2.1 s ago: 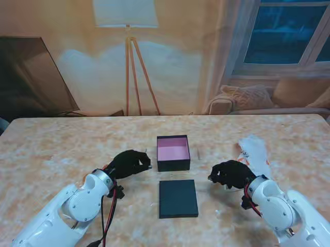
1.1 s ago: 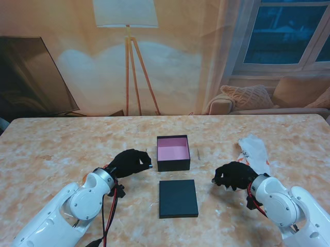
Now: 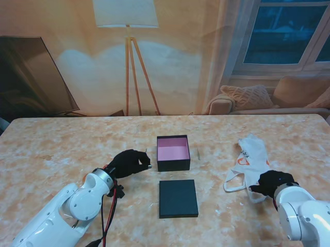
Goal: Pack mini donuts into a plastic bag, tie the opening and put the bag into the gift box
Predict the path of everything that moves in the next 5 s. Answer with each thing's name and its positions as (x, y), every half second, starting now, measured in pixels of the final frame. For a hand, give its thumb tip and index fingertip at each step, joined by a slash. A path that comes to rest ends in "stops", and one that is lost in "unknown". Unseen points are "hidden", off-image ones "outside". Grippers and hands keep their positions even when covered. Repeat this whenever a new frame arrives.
white plastic bag: (251, 166) (251, 166) (250, 166) (250, 165) (248, 164) (243, 162) (239, 161) (236, 161) (235, 160) (233, 160) (233, 159)
right robot hand: (250, 188)/(259, 182) (246, 188)/(257, 181) (242, 184)/(255, 177) (242, 183)/(252, 175) (244, 181)/(249, 172) (244, 178)/(245, 168) (241, 181)/(243, 171) (240, 188)/(243, 176) (244, 189)/(242, 175) (242, 186)/(240, 172) (243, 186)/(240, 172)

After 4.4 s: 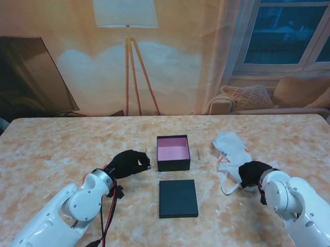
white plastic bag: (234, 160) (233, 159) (233, 158) (227, 158) (222, 157) (217, 157) (217, 161) (214, 164) (214, 163) (212, 159) (210, 158)
left robot hand: (150, 167)/(149, 163) (150, 167)/(149, 163) (150, 167)/(149, 163) (150, 167)/(149, 163) (150, 168)/(149, 163) (150, 168)/(149, 164) (150, 168)/(149, 164) (150, 168)/(149, 164) (152, 169)/(152, 165) (166, 170)/(168, 167) (197, 177)/(204, 175)
right robot hand: (242, 186)/(240, 172) (243, 186)/(240, 172) (243, 187)/(240, 172) (240, 179)/(236, 166) (236, 171)/(231, 161) (232, 164)/(227, 155) (228, 156)/(223, 149) (225, 161)/(219, 154) (224, 152)/(219, 144) (217, 142)/(212, 133) (216, 140)/(211, 132)

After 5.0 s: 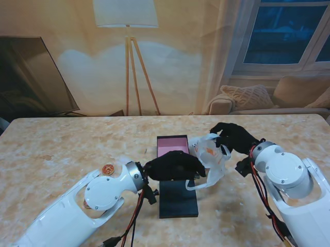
left robot hand: (197, 177)/(204, 175) (202, 175)/(209, 173) (207, 173)/(213, 171) (205, 167)/(211, 162) (203, 164)/(208, 161) (204, 163)/(210, 161) (212, 162)/(216, 162) (212, 168)/(216, 169) (207, 165)/(210, 162) (202, 162)/(207, 154) (200, 163)/(204, 153)
right robot hand: (216, 140)/(211, 132) (218, 144)/(213, 135) (220, 147)/(216, 138) (220, 148)/(215, 139) (218, 148)/(213, 139) (217, 146)/(212, 137) (216, 144)/(212, 136) (216, 145)/(212, 137) (216, 149)/(212, 140) (212, 151)/(208, 142) (210, 151)/(205, 143)

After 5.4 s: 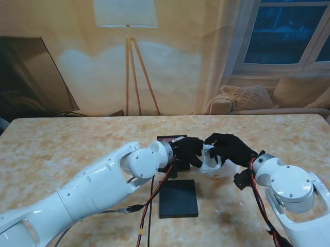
white plastic bag: (211, 160) (212, 164) (206, 164) (203, 166) stops
mini donut with red drizzle: hidden hidden (108, 169) hidden (108, 169) hidden (108, 169) (108, 170) (109, 172) (118, 173) (144, 172)
left robot hand: (200, 166)/(201, 154) (199, 169)/(205, 157) (196, 163)/(202, 158) (161, 156)/(167, 150) (137, 164)/(144, 157) (116, 174)/(126, 164) (106, 179)/(118, 169) (106, 178)/(117, 170) (107, 179)/(115, 172) (117, 178)/(124, 170) (144, 175)/(151, 168)
right robot hand: (209, 151)/(205, 143) (212, 151)/(206, 144) (215, 150)/(209, 144) stops

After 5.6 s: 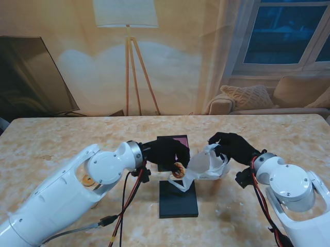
mini donut with red drizzle: (178, 170) (194, 167) (195, 160) (196, 159) (197, 160) (199, 160) (199, 159) hidden hidden hidden hidden
left robot hand: (178, 171)/(185, 166) (196, 169)/(202, 163) (196, 161)/(201, 155) (196, 160)/(200, 153) (197, 160)/(201, 153) (198, 161)/(203, 154) (199, 160)/(203, 153) (200, 158)/(201, 151) (189, 154)/(191, 147) (152, 153)/(154, 146) (120, 166)/(124, 158)

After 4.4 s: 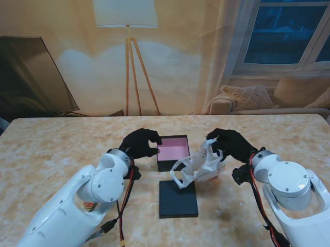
plain golden mini donut: hidden hidden (89, 179) (89, 179) (89, 181) (88, 182) (98, 178) (137, 170) (178, 167) (196, 165) (197, 162)
left robot hand: (158, 151)/(160, 144) (125, 164)/(128, 157) (100, 173)/(105, 165) (88, 182)/(95, 171) (87, 184)/(93, 174) (87, 186)/(90, 176) (98, 179)/(101, 172) (136, 171)/(141, 164) (176, 168)/(181, 160) (195, 166)/(199, 157) (196, 162)/(200, 153)

